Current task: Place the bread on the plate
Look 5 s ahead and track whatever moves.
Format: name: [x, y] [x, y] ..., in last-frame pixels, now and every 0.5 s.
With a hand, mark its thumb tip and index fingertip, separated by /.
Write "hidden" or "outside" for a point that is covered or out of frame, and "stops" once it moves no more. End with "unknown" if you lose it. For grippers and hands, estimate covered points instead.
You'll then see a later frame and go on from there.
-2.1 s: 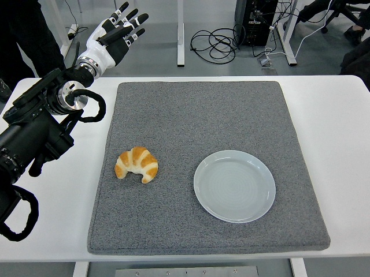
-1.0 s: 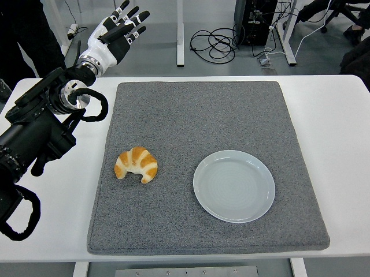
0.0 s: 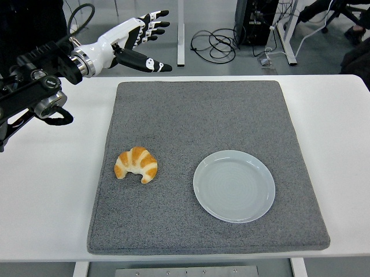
croissant bread: [136, 164] [136, 164] [136, 164] [136, 164] [136, 164] [136, 164] [136, 164] [137, 164] [139, 162] [139, 147] [137, 74]
five-fingered robot hand: [171, 69]/[168, 12] [157, 110]/[178, 47] [135, 138]/[172, 82] [133, 164]/[167, 112] [132, 176]/[164, 128] [129, 181]/[162, 137] [135, 185]/[168, 142] [137, 176]/[166, 137] [144, 174]/[160, 158] [143, 157]/[160, 143] [143, 87]/[161, 69]

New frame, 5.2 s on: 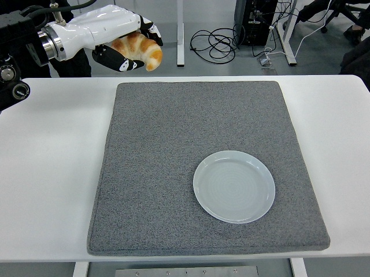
croissant bread: [136, 50] [147, 53] [226, 71] [277, 94] [264, 127] [243, 160] [238, 174] [232, 183] [229, 182] stops
five-fingered robot hand: [143, 63]/[162, 44] [154, 68]/[173, 48] [231, 85]/[252, 68] [279, 105]/[304, 93] [264, 136]/[289, 127] [244, 168]/[266, 161] [239, 180]/[261, 175] [232, 189]/[254, 185] [229, 192]/[267, 179] [259, 174]/[317, 143] [286, 119]/[332, 57]

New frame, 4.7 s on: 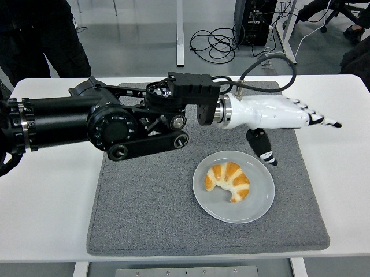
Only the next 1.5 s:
five-fingered robot hand: [276, 164]/[341, 125] [289, 95]/[325, 21] [202, 45]/[181, 5] [170, 40]/[149, 20]

